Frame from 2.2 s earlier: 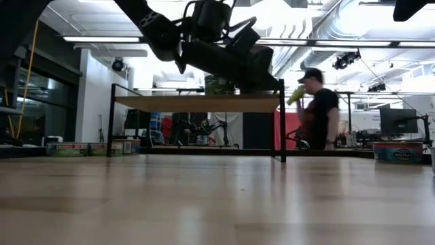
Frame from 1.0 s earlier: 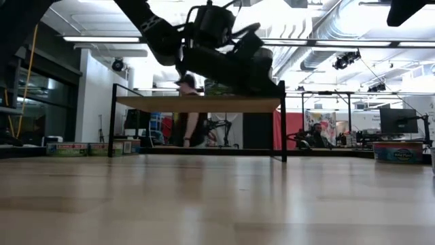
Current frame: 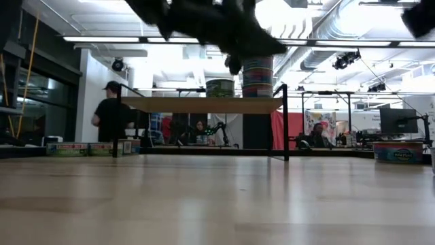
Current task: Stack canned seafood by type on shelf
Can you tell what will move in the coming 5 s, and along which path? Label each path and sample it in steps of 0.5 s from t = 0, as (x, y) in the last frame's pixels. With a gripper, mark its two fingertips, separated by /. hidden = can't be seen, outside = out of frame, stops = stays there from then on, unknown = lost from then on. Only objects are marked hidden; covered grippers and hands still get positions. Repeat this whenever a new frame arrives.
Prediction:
green Bumble Bee tuna can: (434, 161) (434, 161) (388, 163) (294, 162) (249, 162) (249, 162) (247, 162) (239, 149) (231, 137) (228, 137) (225, 137)
robot's left gripper: (284, 46)/(284, 46) (206, 25)/(206, 25) (186, 63)/(186, 63) (192, 69)/(192, 69) (216, 121)/(216, 121) (224, 138)/(224, 138) (221, 142)/(221, 142) (216, 154)/(216, 154) (207, 167)/(207, 167) (209, 151)/(209, 151) (217, 146)/(217, 146)
robot's right gripper: outside outside (415, 158)/(415, 158) (264, 138)/(264, 138) (316, 130)/(316, 130) (306, 172)/(306, 172) (288, 174)/(288, 174) (277, 140)/(277, 140) (243, 104)/(243, 104) (291, 116)/(291, 116) (239, 123)/(239, 123)

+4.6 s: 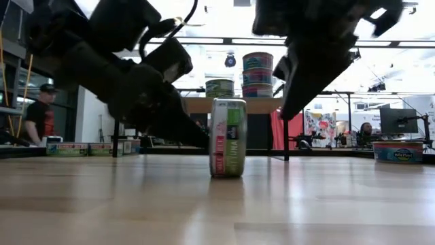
green Bumble Bee tuna can: (228, 137) (224, 137) (226, 138) (228, 137) (226, 137) (225, 101) (223, 65) (217, 37) (208, 27) (203, 44) (187, 46)
robot's left gripper: (215, 146)/(215, 146) (218, 146)/(218, 146) (237, 123)/(237, 123) (197, 117)/(197, 117) (119, 74)/(119, 74) (89, 49)/(89, 49) (123, 60)/(123, 60) (148, 27)/(148, 27) outside outside (139, 14)/(139, 14)
robot's right gripper: (281, 123)/(281, 123) (233, 123)/(233, 123) (210, 108)/(210, 108) (203, 42)/(203, 42) (227, 58)/(222, 73) (233, 124)/(221, 128) (227, 113)/(221, 115) (209, 11)/(207, 14) (206, 26)/(205, 20) (206, 49)/(206, 42) (186, 47)/(187, 42)

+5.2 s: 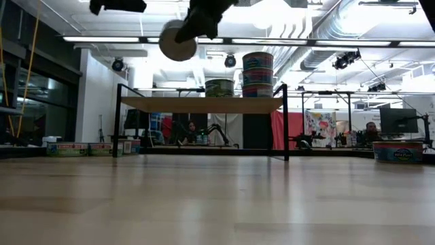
green Bumble Bee tuna can: (178, 41) (175, 33) (171, 25) (163, 51) (154, 86) (158, 86) (157, 94) stops
robot's left gripper: (145, 10)/(146, 8) (154, 18)/(155, 17) (169, 24)/(166, 27) (162, 34)/(163, 36) (152, 82)/(152, 87) (156, 84)/(155, 88) (150, 86)/(147, 94) (136, 49)/(141, 45) (83, 86)/(84, 86) (73, 120)/(73, 120) (68, 130)/(68, 130)
robot's right gripper: (177, 38)/(179, 33) (174, 23)/(175, 20) (171, 21)/(172, 18) (182, 18)/(186, 11) (228, 28)/(231, 22) (254, 23)/(259, 19) (252, 22)/(258, 19) (246, 22)/(252, 21) (234, 24)/(241, 25) (232, 24)/(239, 27) (231, 23)/(238, 27)

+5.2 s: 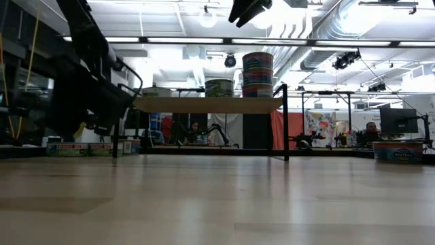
green Bumble Bee tuna can: (67, 150) (73, 150) (59, 153) (155, 157) (184, 157) (184, 157) (184, 157) (184, 157) (183, 155) (180, 146) (178, 140)
robot's left gripper: (64, 136)/(64, 136) (62, 144)/(62, 145) (49, 144)/(49, 144) (142, 145)/(142, 145) (191, 116)/(191, 116) (165, 100)/(165, 100) (169, 131)/(169, 131) (168, 143)/(168, 143) (167, 144)/(167, 144) (161, 149)/(161, 149) (159, 153)/(159, 153)
robot's right gripper: (231, 22)/(238, 27) (234, 24)/(239, 28) (246, 27)/(247, 34) (283, 14)/(274, 33) (315, 65)/(309, 85) (249, 118)/(247, 119) (230, 154)/(230, 154) (222, 158)/(222, 158) (218, 165)/(218, 165) (202, 122)/(202, 122) (197, 108)/(197, 108)

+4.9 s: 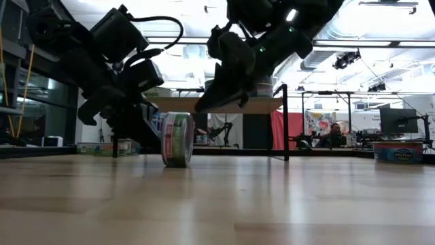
green Bumble Bee tuna can: (177, 140) (181, 140) (187, 140) (187, 140) (185, 140) (187, 140) (186, 140) (186, 140) (180, 113) (161, 32) (143, 56)
robot's left gripper: (163, 150)/(163, 150) (175, 134)/(175, 134) (189, 131)/(189, 131) (181, 117)/(181, 117) (151, 53)/(150, 46) (168, 64)/(168, 51) (187, 102)/(200, 96) (182, 124)/(194, 122) (176, 132)/(181, 131) (155, 14)/(154, 17) (143, 53)/(141, 60)
robot's right gripper: (196, 111)/(196, 111) (207, 126)/(207, 126) (187, 128)/(187, 128) (188, 114)/(188, 114) (254, 92)/(254, 92) (304, 104)/(304, 104) (328, 123)/(328, 123) (325, 127)/(325, 127) (316, 123)/(316, 123) (306, 120)/(306, 120) (293, 116)/(293, 116)

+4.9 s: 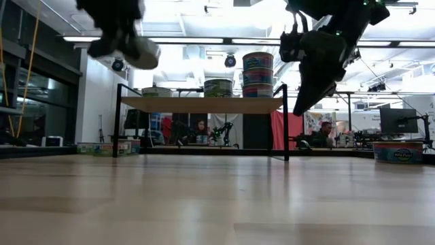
green Bumble Bee tuna can: (141, 53) (151, 67) (152, 72) (154, 78) (155, 78) (155, 76) (155, 76) (155, 77) (157, 82) stops
robot's left gripper: (141, 49)/(139, 56) (150, 62)/(149, 69) (155, 73)/(152, 84) (153, 75)/(150, 83) (154, 76)/(152, 84) (152, 76)/(150, 82) (152, 75)/(151, 80) (153, 73)/(153, 79) (155, 79)/(153, 86) (156, 68)/(155, 78) (160, 52)/(171, 48)
robot's right gripper: (295, 116)/(295, 116) (292, 116)/(292, 116) (292, 116)/(292, 116) (292, 116)/(292, 116) (292, 116)/(292, 116) (290, 115)/(290, 115) (287, 113)/(287, 113) (287, 113)/(287, 113) (287, 113)/(287, 113) (287, 113)/(287, 113) (292, 85)/(292, 85)

